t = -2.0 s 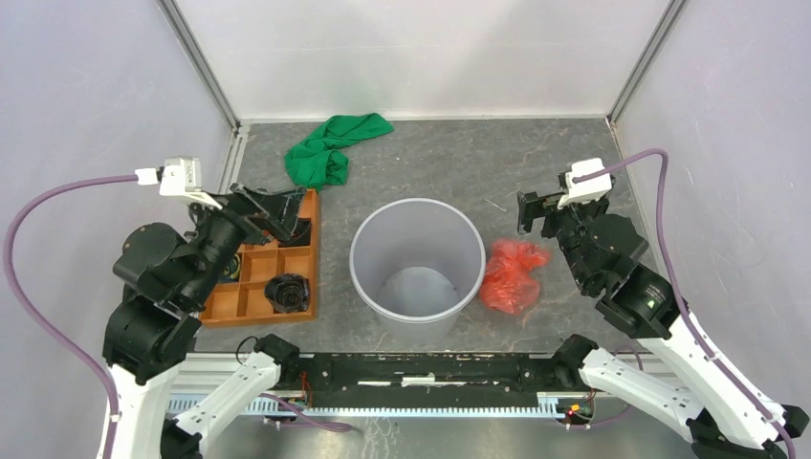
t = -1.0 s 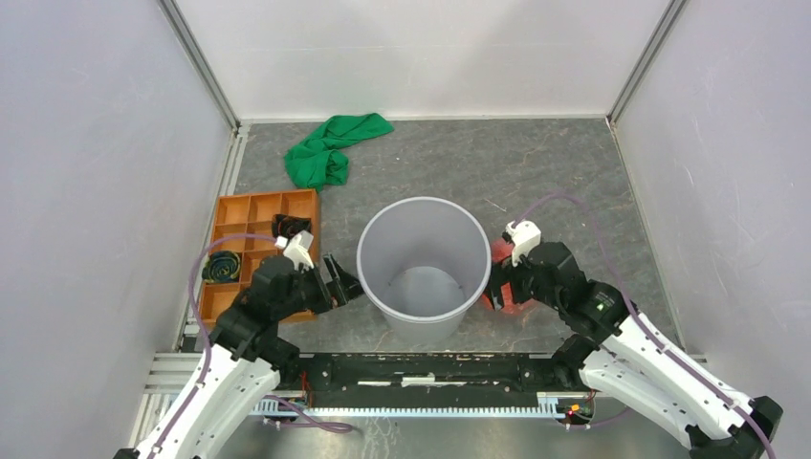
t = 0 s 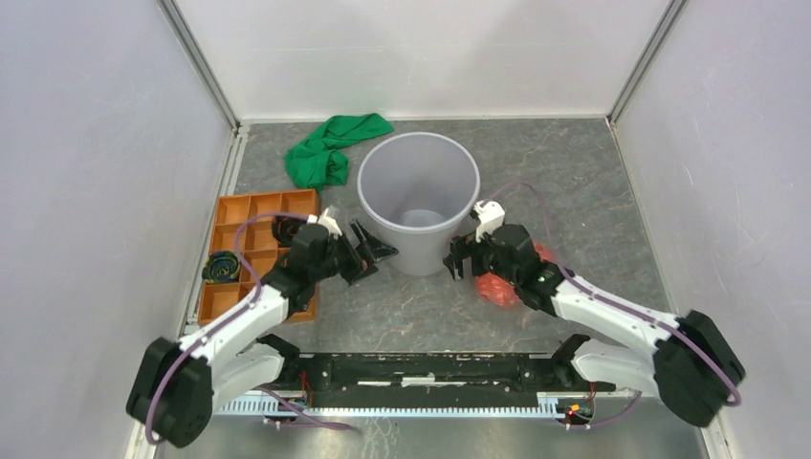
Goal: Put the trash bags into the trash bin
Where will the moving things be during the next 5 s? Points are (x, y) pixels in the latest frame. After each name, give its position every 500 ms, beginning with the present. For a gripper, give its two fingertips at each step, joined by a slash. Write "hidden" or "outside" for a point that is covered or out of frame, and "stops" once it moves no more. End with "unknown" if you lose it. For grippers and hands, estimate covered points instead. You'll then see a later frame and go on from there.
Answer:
grey trash bin: (418, 202) (407, 172) stops
red plastic trash bag: (512, 276) (509, 274) (493, 277) (421, 299) (404, 301) (407, 296) (409, 283) (423, 269) (422, 272) (408, 263) (400, 262)
robot's left gripper: (377, 266)/(395, 251) (371, 265)/(391, 254) (370, 282)/(387, 274) (367, 288)/(382, 282) (367, 295)/(384, 285) (381, 305)/(403, 302) (389, 281)/(389, 281) (395, 272)/(395, 272) (399, 273)/(399, 273) (383, 257)/(383, 257) (348, 247)/(348, 247)
robot's right gripper: (444, 259)/(473, 246) (463, 259)/(494, 242) (497, 271)/(532, 261) (403, 309)/(423, 284) (440, 311)/(464, 287) (448, 302)/(473, 284) (456, 299)/(482, 282) (460, 270)/(485, 256) (452, 286)/(471, 259) (461, 274)/(461, 274) (458, 289)/(458, 289)

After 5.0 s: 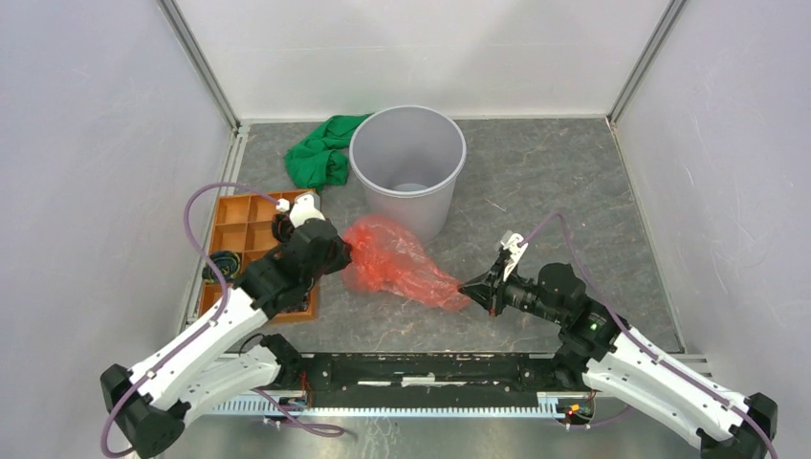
red plastic trash bag: (399, 262) (416, 251) (523, 229) (500, 268) (406, 307) (391, 314) (413, 294) (426, 289) (464, 277) (468, 280) (430, 284)
robot's left gripper: (348, 246)/(348, 246) (346, 253)/(363, 250) (354, 259)/(382, 257) (362, 270)/(385, 269) (351, 268)/(375, 265) (341, 259)/(367, 254) (357, 287)/(381, 282) (371, 282)/(391, 280) (389, 269)/(405, 267) (387, 273)/(400, 272) (400, 286)/(415, 283)
robot's right gripper: (458, 287)/(458, 287) (477, 248)/(477, 248) (555, 212)/(555, 212) (443, 270)/(443, 270) (419, 285)/(419, 285) (445, 278)/(445, 278) (479, 255)/(479, 255) (492, 251)/(492, 251) (492, 229)/(492, 229) (428, 246)/(428, 246) (416, 242)/(416, 242)

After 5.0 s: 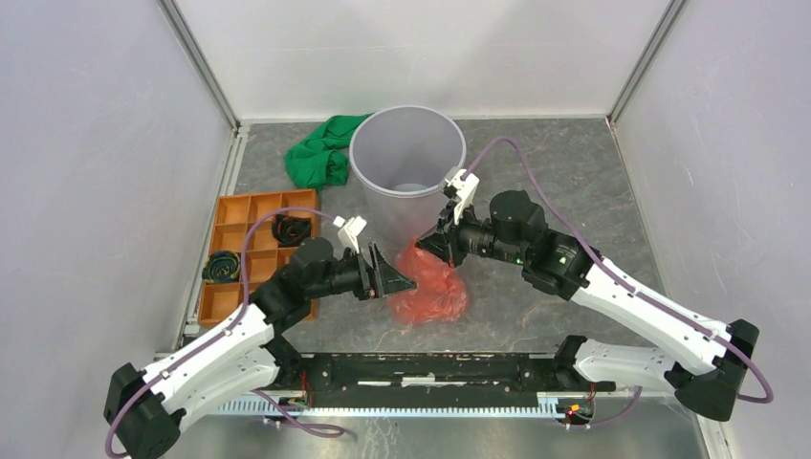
red plastic trash bag: (427, 284) (418, 275) (409, 289) (409, 299) (413, 300) (412, 290) (411, 282) (411, 277) (413, 272) (413, 270) (420, 271)
robot's left gripper: (401, 286)/(414, 283) (400, 264)/(400, 264) (403, 279)/(403, 279) (405, 286)/(405, 286) (407, 290)/(407, 290) (387, 249)/(389, 250) (360, 237)/(390, 246) (376, 276)/(398, 282) (403, 296)/(431, 305) (404, 287)/(424, 291) (407, 279)/(407, 279)
robot's right gripper: (415, 242)/(415, 242) (431, 240)/(434, 235) (455, 253)/(480, 222) (457, 262)/(473, 232) (451, 263)/(451, 253) (460, 264)/(460, 264) (459, 252)/(459, 252) (455, 244)/(455, 244) (456, 243)/(456, 243) (456, 242)/(456, 242) (464, 243)/(464, 243)

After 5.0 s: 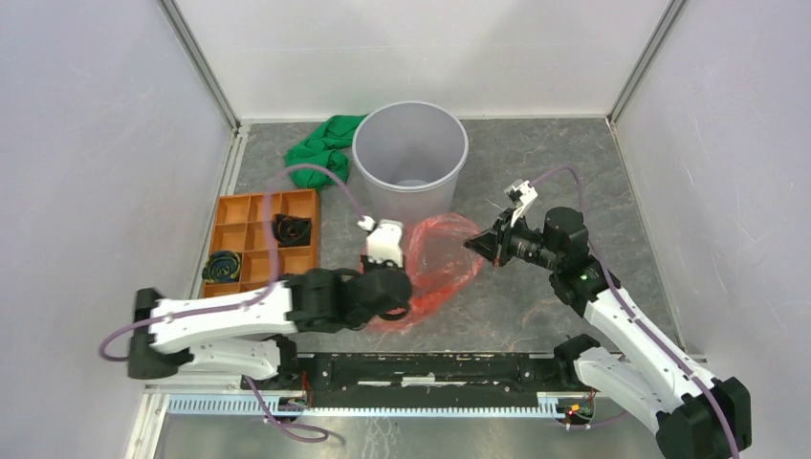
red plastic trash bag: (421, 271) (416, 259) (413, 246) (400, 241) (386, 264) (373, 290) (372, 304) (393, 282) (427, 237) (426, 258) (422, 280)
robot's left gripper: (406, 277)/(406, 277) (343, 251)/(343, 251) (369, 241)/(369, 241) (378, 256)/(378, 256) (375, 242)/(375, 242) (383, 238)/(383, 238) (379, 238)/(379, 238) (373, 239)/(373, 239) (350, 245)/(350, 245) (357, 247)/(357, 247) (364, 255)/(364, 255)
robot's right gripper: (465, 242)/(465, 242) (481, 214)/(482, 212) (476, 211)/(479, 209) (461, 237)/(478, 221) (472, 266)/(496, 247) (454, 293)/(468, 284) (429, 285)/(443, 279) (433, 255)/(433, 255) (491, 213)/(491, 213) (480, 223)/(485, 219) (470, 254)/(495, 235)

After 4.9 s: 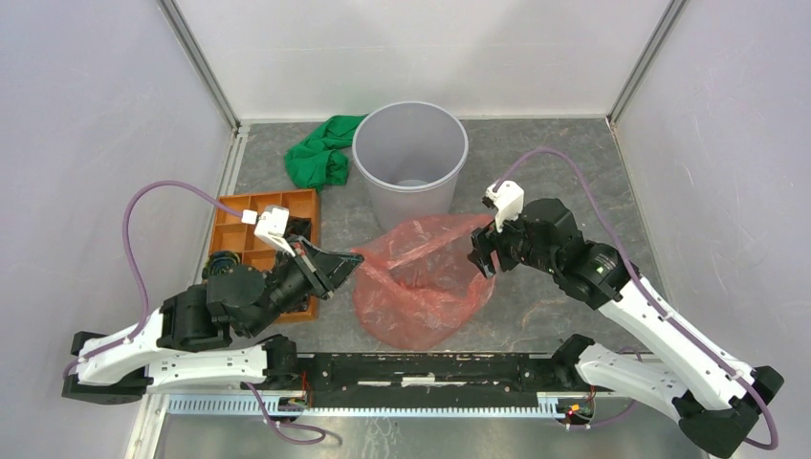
red plastic trash bag: (422, 280) (424, 278) (426, 276) (432, 272) (445, 252) (445, 254) (435, 263) (439, 263) (442, 260) (449, 257) (450, 251)
robot's left gripper: (364, 255)/(364, 255) (365, 255)/(365, 255) (368, 255)/(368, 255) (374, 255)/(374, 255) (392, 228)/(392, 228) (363, 255)/(363, 255) (378, 269)/(378, 269) (371, 291)/(383, 289) (366, 297)/(382, 295) (369, 286)/(369, 286) (381, 263)/(381, 263)
robot's right gripper: (469, 254)/(493, 235) (485, 261)/(512, 246) (487, 255)/(500, 248) (496, 251)/(498, 250) (516, 208)/(516, 208) (490, 221)/(491, 220) (493, 225)/(493, 225) (492, 226)/(492, 226) (493, 220)/(493, 220) (493, 218)/(493, 218) (484, 228)/(502, 215)

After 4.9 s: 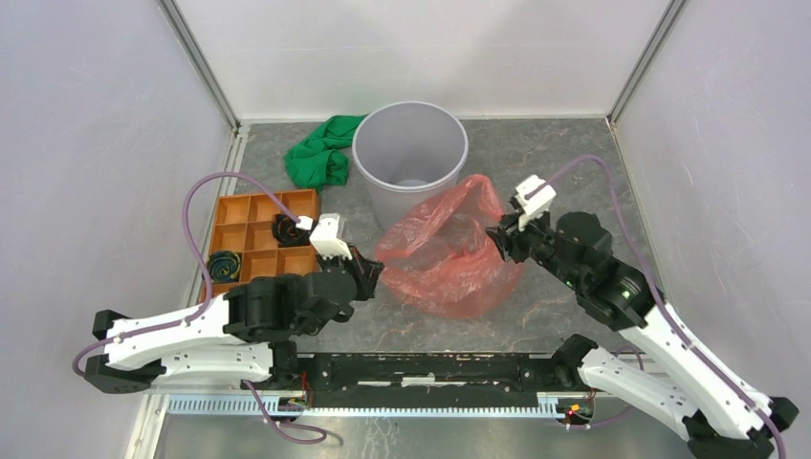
red plastic trash bag: (450, 251) (452, 249) (454, 246) (465, 243) (484, 243) (491, 241) (493, 238) (494, 174) (427, 150) (415, 99) (417, 121)
robot's left gripper: (381, 263)/(381, 263) (380, 262)/(380, 262) (375, 260)/(375, 260) (382, 259)/(396, 260) (374, 281)/(404, 278) (403, 282)/(428, 277) (423, 264)/(423, 264) (439, 129)/(439, 129) (363, 72)/(363, 72) (357, 59)/(357, 59) (358, 92)/(358, 92)
robot's right gripper: (486, 228)/(501, 216) (478, 220)/(513, 198) (488, 180)/(513, 168) (527, 186)/(527, 186) (537, 187)/(537, 187) (533, 188)/(533, 188) (552, 189)/(552, 189) (587, 110)/(587, 110) (467, 64)/(467, 64) (492, 29)/(492, 29) (446, 88)/(446, 88)

